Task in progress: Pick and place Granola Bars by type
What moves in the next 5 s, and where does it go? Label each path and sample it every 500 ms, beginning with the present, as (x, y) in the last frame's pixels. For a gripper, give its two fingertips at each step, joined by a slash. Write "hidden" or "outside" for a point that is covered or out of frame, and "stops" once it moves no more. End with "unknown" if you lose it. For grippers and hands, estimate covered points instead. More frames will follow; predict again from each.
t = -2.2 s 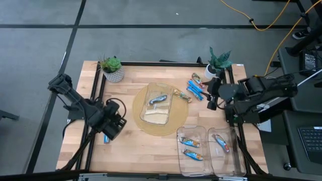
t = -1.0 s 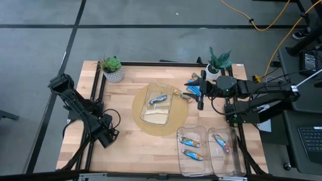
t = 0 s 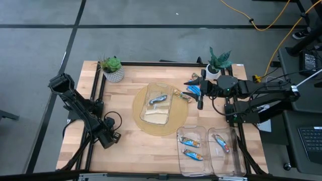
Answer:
blue and silver granola bar: hidden hidden hidden (118, 111) (128, 100) (142, 94) (153, 86) (161, 84) stops
robot's left gripper: (109, 135)/(111, 136) (111, 135)/(111, 135) (115, 130)/(115, 130) (124, 109)/(124, 109) (128, 100)/(128, 100) (145, 91)/(146, 91) (157, 85)/(157, 86) (163, 83)/(163, 83) stops
robot's right gripper: (183, 92)/(184, 84) (183, 93)/(184, 85) (183, 93)/(184, 85) (183, 93)/(184, 85) (183, 93)/(184, 86) (178, 91)/(179, 83) (174, 88)/(173, 78) (169, 83)/(168, 72) (166, 84)/(164, 74) (162, 84)/(159, 74) (160, 82)/(159, 77)

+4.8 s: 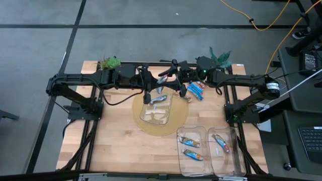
blue and silver granola bar: (162, 84) (162, 83) (162, 82) (170, 80) (197, 80) (208, 92) (215, 107) (218, 120) hidden hidden hidden
robot's left gripper: (164, 83)/(164, 84) (164, 81)/(164, 83) (162, 82)/(163, 88) (160, 83)/(160, 90) (160, 83)/(160, 89) (160, 83)/(160, 89) (159, 84)/(159, 91) (156, 78)/(157, 84) (154, 73)/(156, 79) (154, 73)/(156, 79) (157, 78)/(158, 84)
robot's right gripper: (161, 83)/(159, 75) (160, 80)/(159, 78) (160, 79)/(160, 77) (167, 78)/(167, 76) (196, 75)/(196, 73) (208, 83)/(208, 82) (211, 101)/(211, 100) (215, 119)/(216, 117) (217, 132)/(218, 131) (215, 147)/(215, 145) (214, 154)/(215, 152)

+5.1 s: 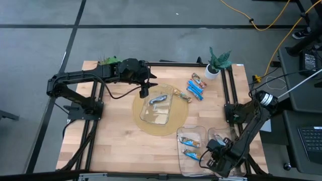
robot's left gripper: (157, 78)/(158, 84) (157, 79)/(158, 85) (158, 83)/(158, 89) (158, 83)/(158, 89) (158, 83)/(158, 89) (157, 87)/(157, 93) (156, 83)/(157, 89) (155, 79)/(157, 85) stops
robot's right gripper: (214, 155)/(215, 154) (216, 157)/(217, 155) (216, 156)/(218, 154) (223, 145)/(229, 139) (213, 131)/(218, 126) (205, 111)/(209, 105) (198, 100)/(201, 93) (199, 88)/(202, 81) (195, 84)/(198, 77) stops

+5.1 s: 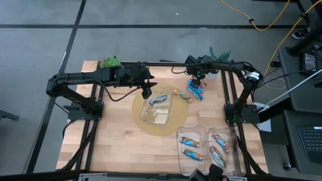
robot's right gripper: (197, 83)/(200, 76) (203, 84)/(206, 77) (203, 86)/(206, 79) (197, 92)/(201, 85) (199, 104)/(204, 99) (199, 92)/(205, 87) (200, 88)/(205, 83) (203, 87)/(208, 81) (197, 80)/(201, 76) (194, 77)/(197, 73) (198, 77)/(201, 73)

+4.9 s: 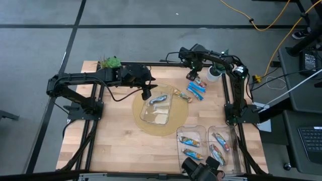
robot's right gripper: (196, 77)/(199, 72) (201, 81)/(205, 76) (198, 85)/(202, 81) (195, 87)/(199, 84) (197, 89)/(202, 85) (192, 92)/(196, 89) (192, 99)/(197, 96) (189, 93)/(193, 91) (188, 91)/(192, 88) (187, 90)/(190, 88) (183, 90)/(186, 89)

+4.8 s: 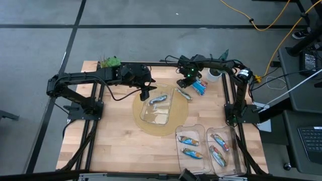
gold and silver granola bar: (184, 94) (184, 94) (184, 94) (184, 94) (184, 94) (185, 93) (189, 90) (192, 89) (195, 103) (195, 119) (194, 131)
robot's right gripper: (184, 88)/(188, 86) (182, 92)/(185, 89) (179, 93)/(184, 87) (181, 94)/(185, 88) (181, 92)/(183, 90) (182, 92)/(183, 91) (185, 88)/(185, 88) (190, 86)/(190, 86) (194, 102)/(194, 101) (195, 118)/(195, 118) (192, 133)/(192, 133)

